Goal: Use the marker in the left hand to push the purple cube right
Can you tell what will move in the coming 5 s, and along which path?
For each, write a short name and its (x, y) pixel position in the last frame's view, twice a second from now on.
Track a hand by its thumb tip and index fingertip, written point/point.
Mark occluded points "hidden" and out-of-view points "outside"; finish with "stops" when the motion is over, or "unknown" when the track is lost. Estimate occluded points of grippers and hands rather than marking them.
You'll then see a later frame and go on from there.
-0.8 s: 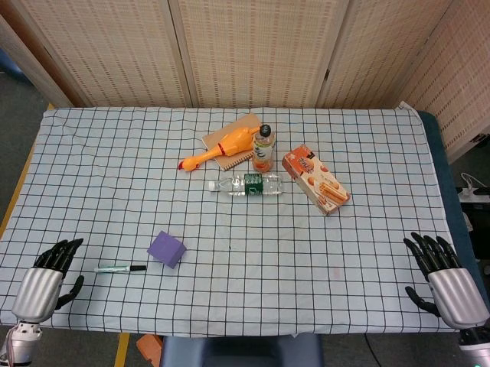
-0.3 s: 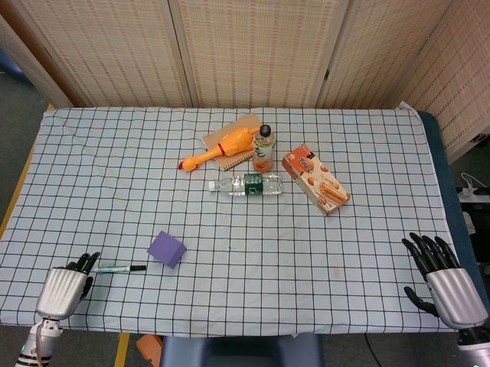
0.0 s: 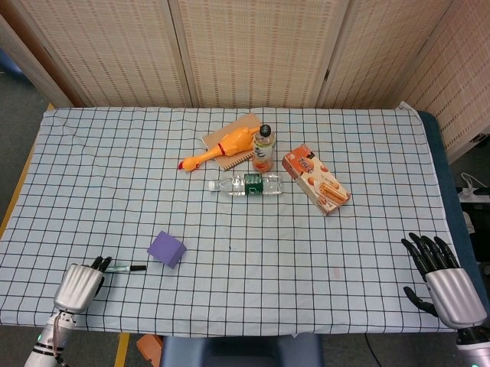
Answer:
green marker with black cap: (120, 269) (120, 269) (119, 268) (119, 266) (109, 260) (102, 242) (116, 242) (131, 242) (148, 247) (164, 253) (173, 256)
purple cube: (167, 249) (167, 249) (167, 249) (167, 249) (167, 249) (167, 249) (167, 249) (170, 250) (187, 256) (202, 262) (212, 263)
left robot hand: (103, 278)/(110, 258) (109, 274)/(116, 256) (111, 273)/(118, 257) (113, 273)/(118, 256) (100, 266)/(106, 252) (94, 248)/(98, 234) (109, 246)/(115, 233) (124, 246)/(131, 233) (141, 251)/(149, 239) (157, 257)/(165, 245) (167, 260)/(176, 248)
right robot hand: (405, 287)/(402, 239) (405, 287)/(402, 239) (405, 287)/(402, 239) (405, 287)/(402, 239) (404, 287)/(400, 239) (399, 289)/(394, 242) (398, 289)/(392, 242) (398, 288)/(391, 242) (399, 289)/(393, 243) stops

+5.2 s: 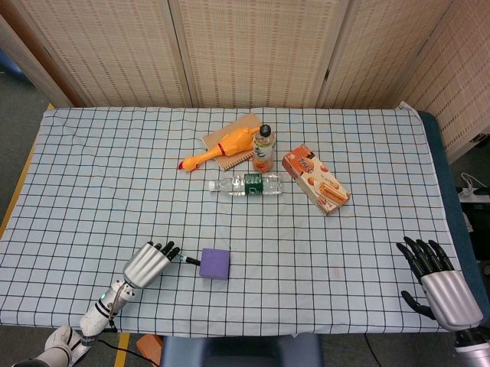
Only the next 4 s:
green marker with black cap: (176, 257) (188, 263) (198, 265) (205, 264) (212, 264) (217, 261) (217, 256) (187, 256) (144, 262)
purple cube: (215, 264) (226, 267) (234, 267) (240, 265) (246, 263) (250, 259) (255, 254) stops
left robot hand: (170, 261)/(179, 248) (181, 267)/(190, 255) (191, 269)/(199, 257) (198, 268)/(206, 256) (205, 268)/(214, 256) (211, 265)/(219, 254) (211, 260)/(219, 249) (181, 260)/(189, 248) (137, 267)/(144, 254)
right robot hand: (403, 291)/(397, 244) (403, 292)/(397, 244) (404, 294)/(400, 245) (407, 294)/(403, 245) (411, 294)/(408, 244) (420, 294)/(420, 245) (425, 294)/(426, 244) (419, 293)/(419, 243) (407, 293)/(403, 244)

